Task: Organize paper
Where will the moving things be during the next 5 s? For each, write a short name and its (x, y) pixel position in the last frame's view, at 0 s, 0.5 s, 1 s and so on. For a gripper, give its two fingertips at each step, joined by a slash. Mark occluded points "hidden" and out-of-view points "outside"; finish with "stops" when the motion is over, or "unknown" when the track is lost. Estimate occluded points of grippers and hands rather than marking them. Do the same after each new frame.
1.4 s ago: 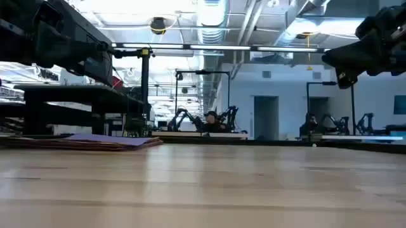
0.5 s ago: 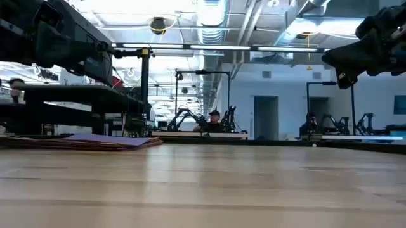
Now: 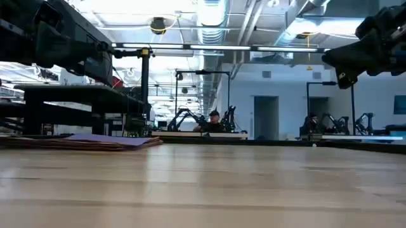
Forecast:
right gripper: (322, 59)/(325, 54) (322, 59)/(325, 54) (322, 59)/(325, 54) (321, 60)/(324, 55) (318, 61)/(322, 56) (316, 63)/(319, 58) (313, 64)/(315, 58) (297, 52)/(297, 46) (239, 45)/(237, 40) (183, 83)/(178, 78) (147, 120)/(142, 115)

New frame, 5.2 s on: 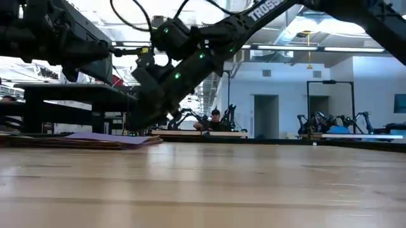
purple paper sheet: (101, 139) (101, 139) (101, 139) (101, 139) (114, 140) (120, 140) (139, 142) (169, 145) (193, 147) (195, 147) (202, 148)
left gripper: (109, 52)/(108, 48) (94, 67)/(94, 64) (78, 81)/(80, 80) (63, 96)/(67, 96) (44, 119)/(48, 118) (29, 139)/(33, 139) (29, 144)/(33, 143) (31, 143)/(35, 143) (42, 135)/(46, 134) (80, 97)/(84, 97) (83, 78)/(86, 77)
right gripper: (131, 131)/(127, 127) (126, 135)/(121, 132) (121, 138)/(115, 136) (116, 142)/(110, 140) (143, 147)/(138, 145) (153, 146)/(148, 144) (176, 146)/(172, 144) (214, 148)/(211, 146) (232, 141)/(230, 139) (186, 113)/(182, 110) (196, 143)/(192, 141)

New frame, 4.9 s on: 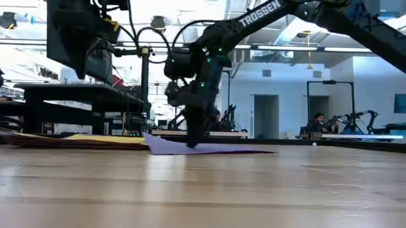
purple paper sheet: (199, 148) (217, 148) (235, 149) (249, 149) (260, 149) (282, 149) (310, 150) (325, 150) stops
yellow paper sheet: (89, 140) (89, 140) (89, 140) (89, 140) (89, 140) (89, 140) (89, 140) (89, 140) (89, 140) (89, 140) (139, 144)
left gripper: (80, 79)/(83, 79) (93, 72)/(96, 71) (106, 64)/(110, 63) (116, 62)/(119, 60) (124, 62)/(127, 61) (128, 62)/(132, 61) (127, 63)/(130, 62) (122, 65)/(125, 63) (108, 87)/(112, 85) (97, 115)/(101, 114) (97, 115)/(101, 114)
right gripper: (192, 148)/(188, 146) (211, 121)/(207, 118) (229, 94)/(225, 90) (242, 101)/(237, 97) (250, 130)/(244, 128) (269, 148)/(262, 147) (290, 145)/(285, 144) (295, 134)/(292, 133) (216, 98)/(211, 94) (148, 130)/(143, 126) (192, 147)/(187, 144)

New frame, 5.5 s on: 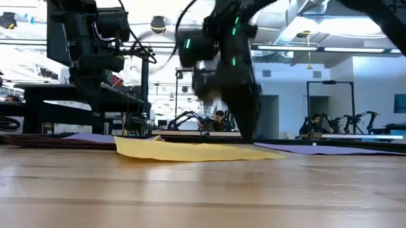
yellow paper sheet: (193, 151) (193, 151) (206, 165) (298, 187) (377, 175) (384, 168) (389, 165) stops
left gripper: (97, 115)/(101, 114) (95, 111)/(99, 110) (82, 110)/(86, 110) (74, 109)/(78, 108) (72, 109)/(76, 108) (72, 109)/(76, 108) (72, 109)/(76, 108) (71, 108)/(74, 108) (78, 92)/(82, 91) (79, 88)/(83, 87) (80, 88)/(84, 88)
right gripper: (250, 142)/(246, 141) (197, 145)/(190, 142) (235, 156)/(223, 157) (353, 170)/(337, 173) outside outside outside outside outside outside outside

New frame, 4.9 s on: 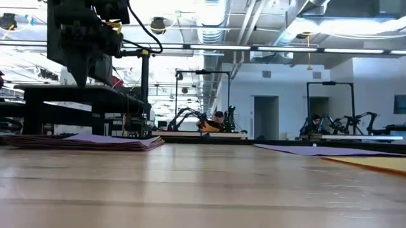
purple paper sheet: (325, 150) (325, 150) (325, 150) (325, 150) (325, 150) (325, 150) (330, 150) (334, 150) stops
left gripper: (80, 88)/(84, 87) (81, 89)/(84, 88) (81, 89)/(84, 88) (101, 77)/(105, 76) (108, 87)/(112, 86) (118, 91)/(122, 91) (121, 92)/(124, 91) (121, 92)/(124, 91) (122, 92)/(125, 92) (125, 102)/(129, 102) (118, 133)/(123, 132)
right gripper: outside outside outside (324, 96)/(314, 96) (309, 128)/(301, 128) (318, 147)/(309, 146) (326, 149)/(317, 149) (329, 149)/(320, 149) (324, 140)/(316, 139) (305, 117)/(296, 115) (285, 112)/(278, 108)

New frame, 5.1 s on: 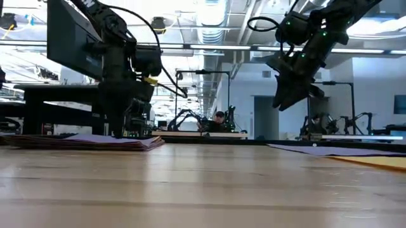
purple paper sheet: (94, 139) (95, 141) (99, 140) (99, 140) (99, 140) (99, 140) (99, 140) (85, 141) (68, 142) (51, 143) (69, 141)
left gripper: (117, 139)/(121, 138) (114, 146)/(120, 145) (96, 117)/(102, 116) (103, 115)/(108, 114) (105, 121)/(109, 120) (112, 121)/(116, 120) (117, 120)/(121, 119) (104, 129)/(108, 128) (87, 140)/(92, 139) (65, 133)/(71, 132) (62, 95)/(69, 94)
right gripper: (281, 111)/(274, 107) (282, 111)/(275, 108) (276, 107)/(270, 103) (214, 117)/(207, 111) (174, 134)/(168, 129) (173, 143)/(168, 140) (171, 143)/(165, 141) (171, 144)/(165, 142) (172, 146)/(165, 143) (174, 146)/(167, 144) (180, 144)/(173, 142)

